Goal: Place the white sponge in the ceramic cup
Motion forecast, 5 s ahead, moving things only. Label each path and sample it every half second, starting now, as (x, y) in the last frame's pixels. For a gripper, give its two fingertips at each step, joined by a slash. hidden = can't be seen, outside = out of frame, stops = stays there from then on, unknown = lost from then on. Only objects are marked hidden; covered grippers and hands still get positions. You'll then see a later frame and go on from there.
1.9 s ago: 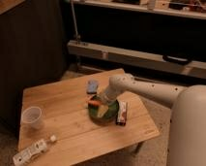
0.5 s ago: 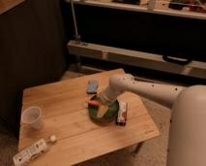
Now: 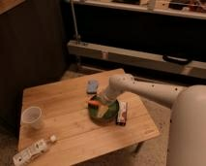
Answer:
robot's right gripper: (97, 115)/(96, 97) (97, 112)/(94, 93) (95, 92)/(86, 75) (94, 84)/(81, 68) (100, 91)/(84, 77) (101, 91)/(83, 80) (97, 82)/(78, 76) (101, 78)/(84, 72) (99, 79)/(82, 73) (95, 82)/(77, 81) (94, 83)/(76, 83)

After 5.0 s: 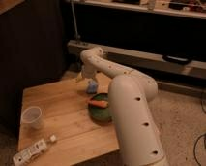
robot's right gripper: (94, 83)/(76, 83) (96, 84)/(79, 85) (97, 85)/(80, 85) (94, 87)/(84, 86) (90, 88)/(88, 88) (89, 88)/(88, 88) (89, 88)/(88, 88) (89, 88)/(88, 88) (89, 88)/(88, 88) (94, 88)/(83, 88) (97, 88)/(81, 87)

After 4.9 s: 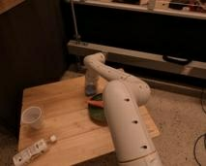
blue snack bar packet: (91, 89) (91, 89) (90, 88) (91, 88) (90, 86) (89, 76) (80, 74) (67, 82) (58, 85) (51, 89) (42, 95)
robot's right gripper: (97, 88)/(80, 87) (93, 88)/(84, 88) (90, 87)/(88, 87) (89, 87)/(88, 87) (89, 84)/(87, 84) (87, 74)/(86, 74) (79, 70)/(78, 70) (66, 82)/(65, 82) (58, 85)/(57, 85) (48, 88)/(47, 89) (40, 95)/(40, 96)

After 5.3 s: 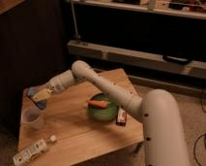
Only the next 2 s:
blue snack bar packet: (37, 98) (33, 101) (30, 104) (28, 106) (28, 107)
robot's right gripper: (36, 98)/(36, 99) (32, 101)/(32, 102) (28, 104)/(28, 104) (26, 105)/(26, 106) (25, 103)/(24, 111)

